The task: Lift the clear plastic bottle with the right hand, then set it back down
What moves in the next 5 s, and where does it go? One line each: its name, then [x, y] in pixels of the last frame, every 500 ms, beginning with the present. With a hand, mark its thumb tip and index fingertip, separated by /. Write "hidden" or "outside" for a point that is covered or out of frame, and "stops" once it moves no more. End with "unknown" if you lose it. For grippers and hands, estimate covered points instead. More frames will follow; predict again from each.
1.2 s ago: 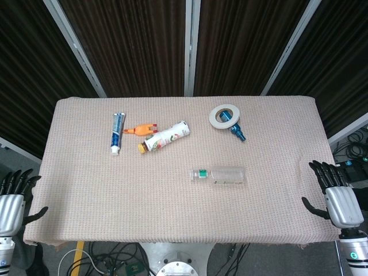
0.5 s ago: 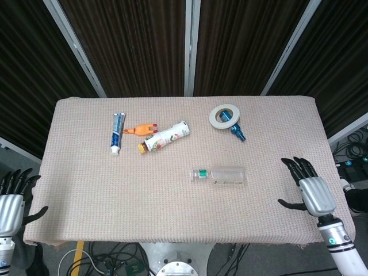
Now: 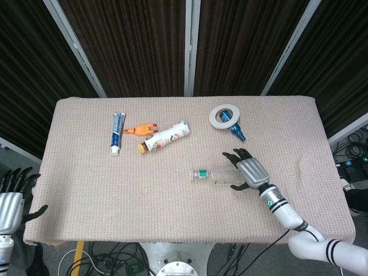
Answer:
clear plastic bottle with green label: [220, 175] [219, 175] [211, 175] [196, 180] [185, 183] [181, 184] stops
white bottle cap: [193, 175] [193, 175] [183, 174] [165, 179] [153, 184] [149, 185] stops
left robot hand: [47, 206]/[40, 175] [49, 205]/[43, 174] [74, 196]/[73, 164] [120, 192]/[126, 161] [141, 193]/[150, 161] [147, 193]/[157, 162] [147, 195]/[157, 166] [145, 195]/[155, 172] [146, 193]/[155, 176] [146, 193]/[153, 177] [147, 192]/[153, 179]
right robot hand: [231, 186]/[223, 154] [224, 182]/[219, 164] [216, 183]/[212, 166] [200, 189]/[195, 170] [190, 191]/[183, 172] [187, 192]/[179, 172] stops

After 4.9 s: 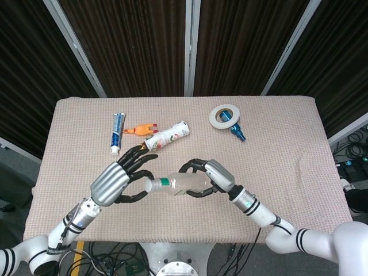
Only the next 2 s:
clear plastic bottle with green label: [181, 183] [183, 182] [203, 177] [220, 173] [217, 173]
white bottle cap: [149, 185] [148, 185] [132, 177] [122, 179] [127, 181]
left robot hand: [147, 192]/[153, 179] [146, 191]/[152, 178] [129, 184]/[135, 170] [118, 185]/[124, 170] [117, 185]/[127, 160]
right robot hand: [186, 192]/[179, 172] [188, 191]/[181, 171] [209, 185]/[202, 166] [227, 181]/[220, 163] [223, 180]/[217, 163]

